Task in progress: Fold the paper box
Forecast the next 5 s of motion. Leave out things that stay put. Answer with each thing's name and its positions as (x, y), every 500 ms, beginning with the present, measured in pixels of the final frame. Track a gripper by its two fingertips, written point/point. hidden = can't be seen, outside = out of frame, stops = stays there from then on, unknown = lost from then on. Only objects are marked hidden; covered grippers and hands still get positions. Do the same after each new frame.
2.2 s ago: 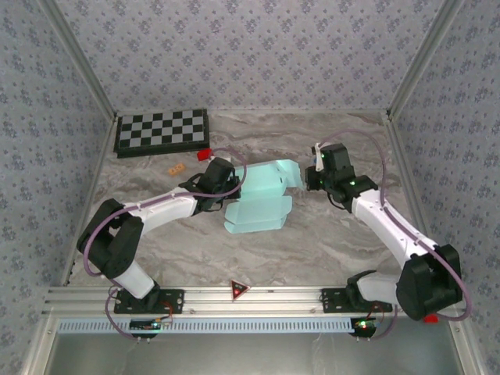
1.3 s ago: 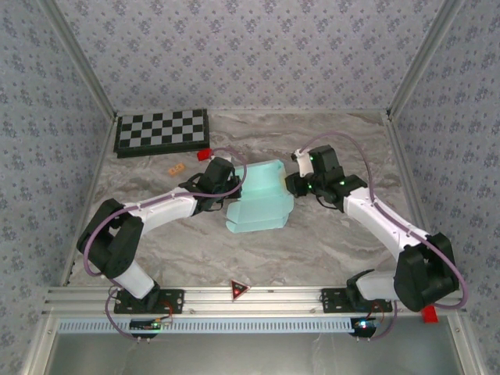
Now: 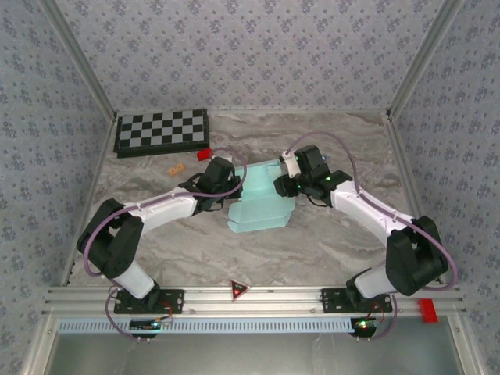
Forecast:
robot's right gripper: (278, 184)/(287, 181) (281, 182)/(290, 178) (283, 180)/(289, 177) (284, 177)/(291, 174) (286, 176)/(290, 174) (285, 174)/(287, 173) (285, 174)/(287, 173) (285, 174)/(287, 173) (282, 178)/(291, 174) (281, 168)/(291, 165) (281, 167)/(286, 165)

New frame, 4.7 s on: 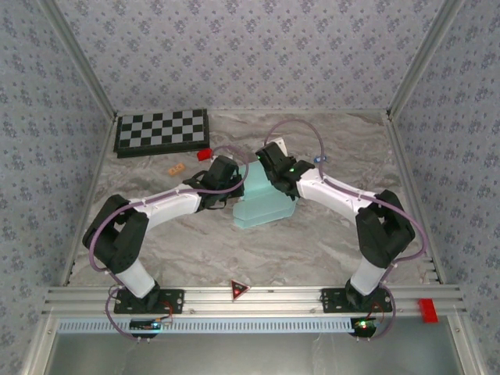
mint green paper box: (262, 194) (262, 192) (263, 192) (261, 194) (263, 191) (265, 183) (263, 177) (263, 178) (265, 179) (268, 180) (272, 182)
robot's left gripper: (238, 185)/(239, 185) (238, 185)/(239, 185) (238, 185)/(239, 185) (237, 186)/(238, 186) (237, 185)/(239, 185) (237, 182)/(238, 181) (235, 188)/(236, 187) (235, 191)/(236, 189) (235, 191)/(237, 189) (237, 198)/(248, 184) (232, 188)/(249, 178)
robot's right gripper: (281, 167)/(289, 164) (281, 166)/(285, 164) (281, 165)/(285, 163) (277, 169)/(287, 165) (274, 165)/(290, 161) (290, 166)/(308, 165) (287, 184)/(301, 187) (276, 186)/(289, 189) (281, 185)/(283, 186) (287, 184)/(289, 184) (295, 180)/(295, 180)

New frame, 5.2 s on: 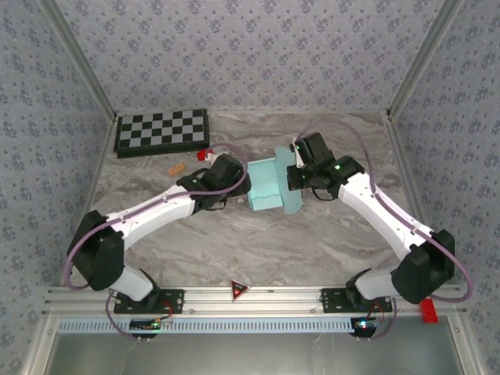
mint green paper box: (273, 182) (280, 192) (278, 201) stops
robot's left gripper: (224, 185)/(243, 180) (196, 182)/(217, 181) (192, 186)/(213, 185) (192, 187)/(213, 186) (197, 187)/(217, 187) (215, 189)/(230, 199) (226, 186)/(235, 198) (237, 185)/(242, 198) (247, 181)/(249, 188) stops
robot's right gripper: (294, 176)/(294, 176) (294, 177)/(294, 176) (282, 181)/(282, 180) (274, 183)/(275, 180) (270, 185)/(270, 172) (283, 183)/(287, 168) (308, 197)/(323, 189) (315, 209)/(331, 209) (313, 207)/(328, 208) stops

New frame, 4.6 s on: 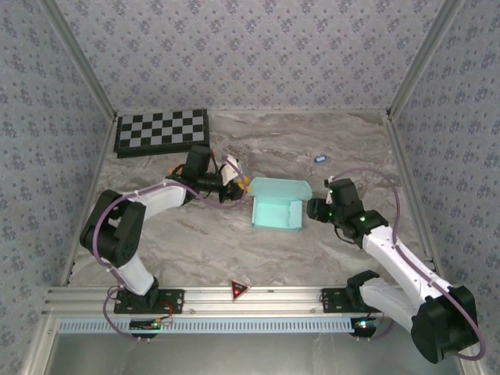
mint green paper box: (279, 202) (279, 202) (278, 202) (273, 198) (271, 196) (271, 196) (271, 195) (271, 195) (270, 193) stops
robot's left gripper: (249, 183)/(251, 190) (250, 184)/(252, 189) (250, 187)/(250, 187) (243, 187)/(243, 187) (240, 192)/(240, 192) (240, 192)/(240, 192) (239, 191)/(240, 191) stops
robot's right gripper: (311, 206)/(325, 207) (313, 204)/(325, 206) (308, 196)/(320, 198) (304, 197)/(318, 197) (296, 199)/(307, 198) (290, 197)/(298, 196) (289, 197)/(296, 196) (289, 196)/(295, 195) (287, 194)/(292, 193) stops

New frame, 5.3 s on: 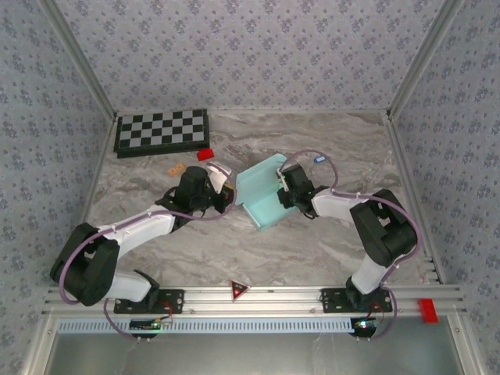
mint green paper box: (267, 191) (264, 191) (260, 190) (257, 189) (254, 188) (254, 188) (254, 188) (254, 188) (255, 189) (257, 192) (258, 193)
robot's left gripper: (235, 190)/(235, 190) (231, 189)/(231, 189) (228, 189)/(228, 189) (224, 189)/(225, 189) (222, 188)/(222, 188) (222, 188)/(222, 188) (223, 189)/(223, 189) (223, 189)/(223, 189) (224, 190)/(224, 190) stops
robot's right gripper: (285, 193)/(290, 191) (281, 192)/(285, 190) (277, 191)/(281, 189) (274, 191)/(278, 188) (273, 190)/(277, 188) (272, 193)/(277, 190) (273, 193)/(277, 191) (274, 193)/(278, 190) (272, 195)/(281, 190) (270, 198)/(281, 193) (277, 200)/(286, 196)

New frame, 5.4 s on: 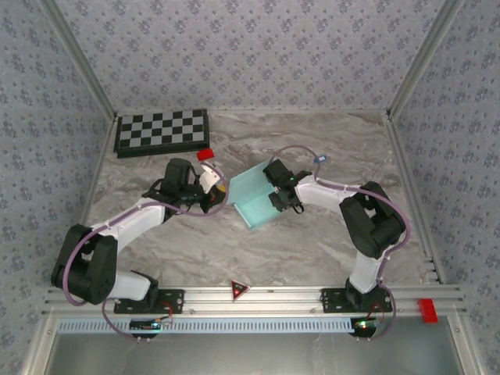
robot's left gripper: (227, 192)/(227, 192) (228, 191)/(228, 191) (228, 191)/(228, 191) (227, 185)/(233, 195) (212, 172)/(226, 186) (176, 169)/(200, 171) (173, 180)/(197, 182) stops
robot's right gripper: (282, 202)/(288, 199) (283, 202)/(288, 199) (282, 203)/(288, 199) (276, 203)/(288, 198) (291, 192)/(306, 189) (317, 173)/(331, 175) (325, 153)/(336, 156) (326, 153)/(336, 156) (321, 156)/(331, 159) (318, 157)/(328, 159) (316, 157)/(327, 159)

